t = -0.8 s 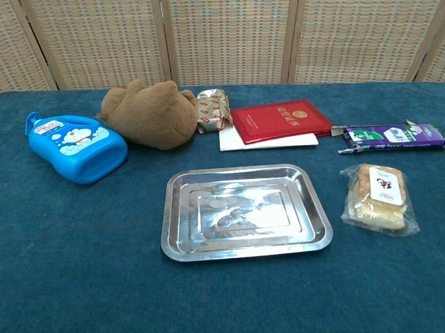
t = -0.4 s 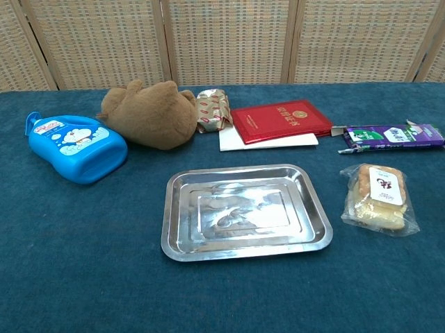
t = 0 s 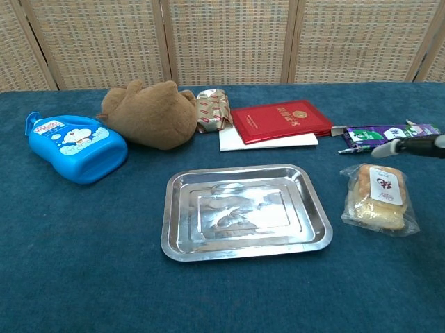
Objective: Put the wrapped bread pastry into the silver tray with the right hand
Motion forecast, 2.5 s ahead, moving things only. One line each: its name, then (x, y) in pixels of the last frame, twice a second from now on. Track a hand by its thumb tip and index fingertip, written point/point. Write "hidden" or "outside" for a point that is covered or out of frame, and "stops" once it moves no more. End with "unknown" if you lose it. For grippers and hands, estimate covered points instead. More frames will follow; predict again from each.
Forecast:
wrapped bread pastry: (380, 199) (378, 202) (357, 182) (263, 180) (233, 193) (239, 203)
five-fingered robot hand: (444, 219)/(373, 154) (397, 225)/(343, 170) (359, 202)/(331, 170) (264, 201)/(234, 171) (248, 187)/(197, 139) (344, 160)/(287, 86)

